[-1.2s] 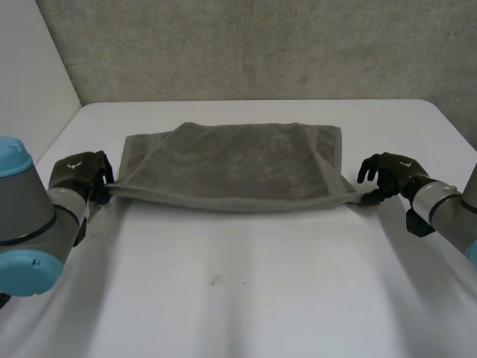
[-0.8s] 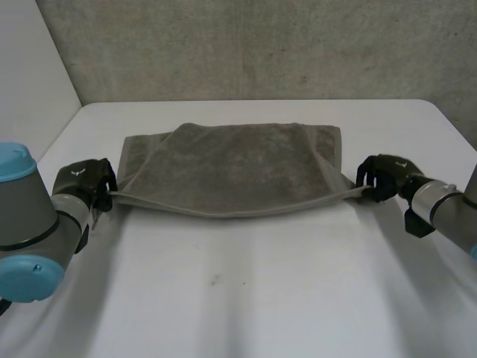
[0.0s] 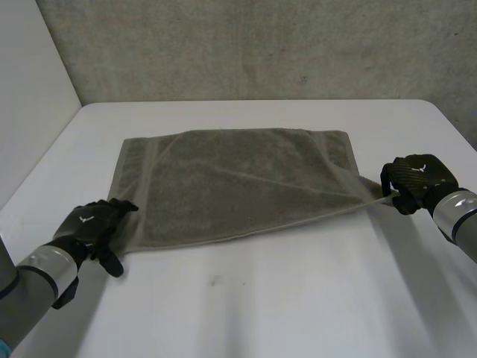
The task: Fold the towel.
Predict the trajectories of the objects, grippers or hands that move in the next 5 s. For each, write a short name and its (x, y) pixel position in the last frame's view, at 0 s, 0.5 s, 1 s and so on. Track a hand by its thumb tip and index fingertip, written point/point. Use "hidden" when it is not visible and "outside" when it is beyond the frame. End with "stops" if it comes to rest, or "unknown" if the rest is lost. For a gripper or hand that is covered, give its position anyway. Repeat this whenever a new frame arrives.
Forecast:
gray towel: (238, 186) (238, 186) (238, 186) (238, 185) (242, 182) (249, 192) (255, 202) (257, 194) (252, 195) (251, 195) (264, 196)
left black-gloved robot hand: (118, 272)/(136, 208) (113, 260)/(130, 219) (116, 252)/(131, 219) (119, 248)/(132, 218) (117, 228)/(127, 210) (122, 215)/(132, 199) (128, 201)/(136, 188) (137, 177)/(144, 164) (129, 186)/(144, 135) (129, 207)/(142, 143) (132, 226)/(142, 158)
right black-gloved robot hand: (394, 203)/(386, 194) (393, 204)/(385, 196) (392, 205)/(385, 198) (392, 206)/(384, 199) (389, 203)/(382, 194) (383, 183)/(375, 172) (378, 163)/(368, 149) (373, 149)/(365, 135) (395, 137)/(383, 84) (395, 174)/(383, 137) (390, 213)/(378, 202)

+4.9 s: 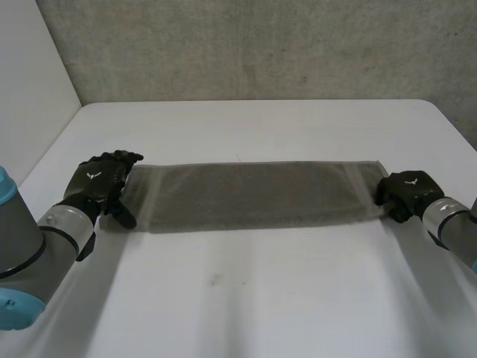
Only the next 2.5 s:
gray towel: (251, 195) (315, 201) (268, 199) (267, 203) (257, 203) (241, 202)
left black-gloved robot hand: (132, 225)/(142, 157) (133, 228)/(143, 160) (130, 213)/(139, 142) (172, 201)/(186, 132) (199, 198)/(213, 129) (164, 199)/(171, 127)
right black-gloved robot hand: (390, 213)/(378, 202) outside (240, 177)/(226, 159) (269, 212)/(250, 183) (296, 213)/(282, 195) (227, 186)/(215, 171)

